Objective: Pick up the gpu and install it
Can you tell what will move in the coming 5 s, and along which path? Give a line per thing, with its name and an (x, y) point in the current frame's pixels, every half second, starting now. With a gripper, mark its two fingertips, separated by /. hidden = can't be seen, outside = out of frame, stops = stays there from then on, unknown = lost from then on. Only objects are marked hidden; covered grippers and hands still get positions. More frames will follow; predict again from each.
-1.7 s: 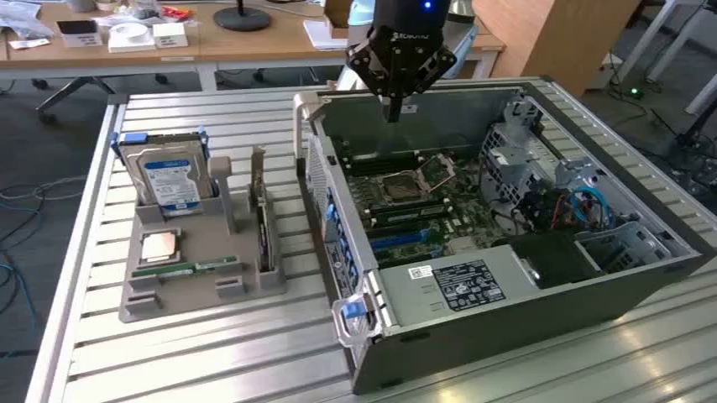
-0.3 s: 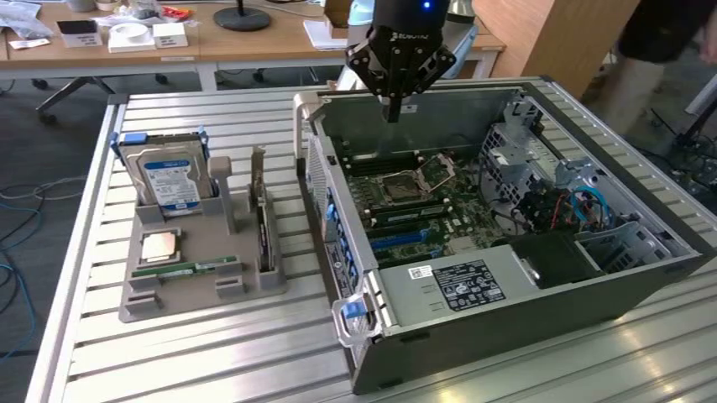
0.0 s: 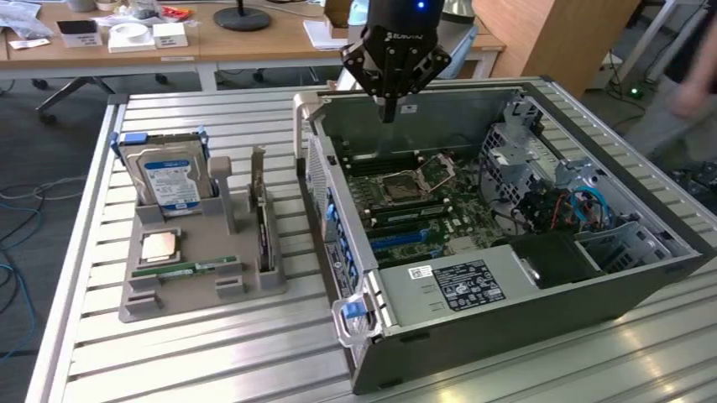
gripper: (386, 115)/(385, 115) (379, 115)/(379, 115) (372, 116)/(371, 116) (363, 117)/(363, 117) (354, 118)/(354, 118) (345, 118)/(345, 119) (336, 119)/(336, 119) (332, 120)/(331, 120) (320, 121)/(320, 121) (311, 122)/(311, 122) (306, 122)/(306, 122)

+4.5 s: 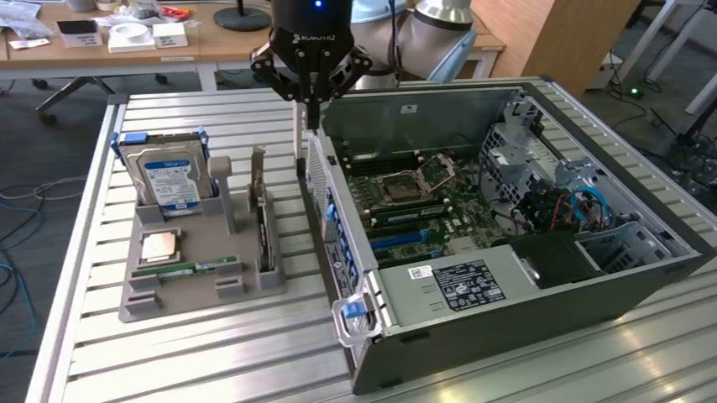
gripper: (311, 122)/(311, 122) (306, 122)/(306, 122) (302, 123)/(302, 123) (296, 123)/(296, 123) (288, 124)/(288, 124) (286, 124)/(286, 124) (286, 124)/(286, 124) (286, 124)/(286, 124) (283, 124)/(283, 124) (278, 125)/(277, 125) (276, 125)/(275, 125)

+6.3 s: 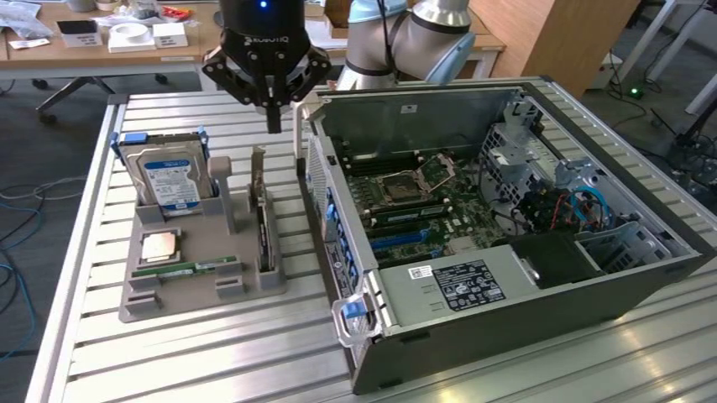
gripper: (275, 126)/(274, 126) (268, 127)/(267, 127) (262, 127)/(261, 127) (262, 127)/(261, 127) (262, 127)/(261, 127) (262, 128)/(261, 128) (262, 131)/(262, 131) (263, 135)/(262, 135) (263, 140)/(263, 141) (262, 143)/(262, 143) (253, 145)/(253, 145)

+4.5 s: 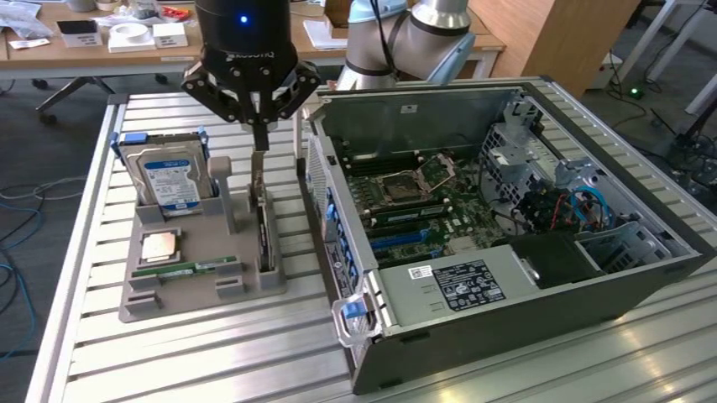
gripper: (262, 143)/(262, 143) (253, 145)/(253, 145) (244, 146)/(244, 146) (242, 145)/(241, 146) (242, 145)/(241, 145) (242, 145)/(241, 145) (242, 145)/(241, 145) (248, 145)/(236, 146) (256, 144)/(227, 146) (264, 142)/(219, 145) (264, 142)/(219, 145)

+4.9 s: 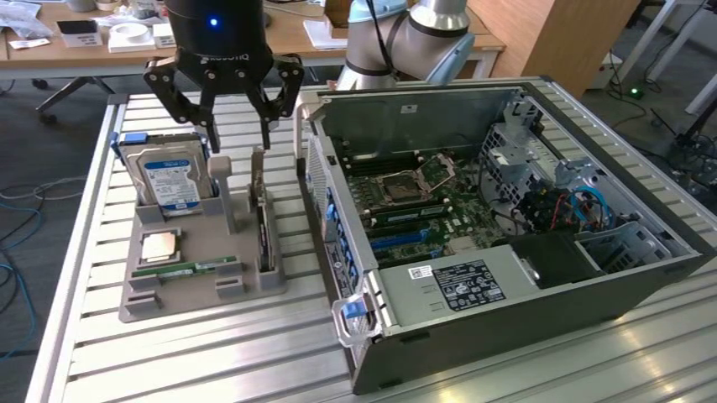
gripper: (264, 142)/(219, 145) (264, 142)/(219, 145) (264, 143)/(219, 146) (264, 144)/(219, 147) (264, 145)/(219, 147) (265, 148)/(220, 151) (265, 152)/(221, 155) stops

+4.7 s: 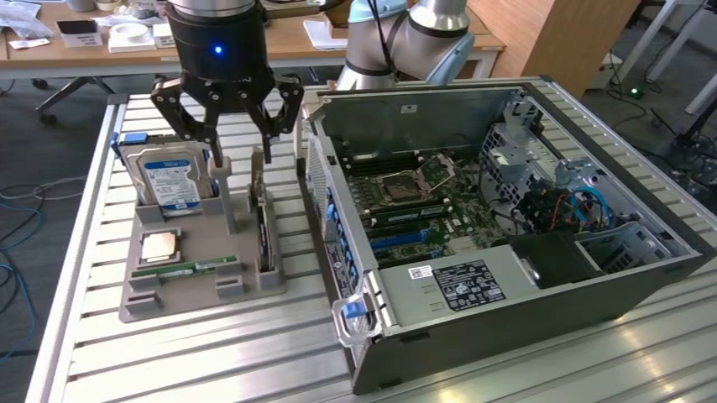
gripper: (265, 156)/(222, 159) (266, 158)/(222, 161) (266, 160)/(223, 163) (266, 162)/(223, 166) (266, 165)/(224, 168) (267, 167)/(224, 170) (267, 170)/(225, 173) (267, 173)/(225, 176) (267, 176)/(226, 179) stops

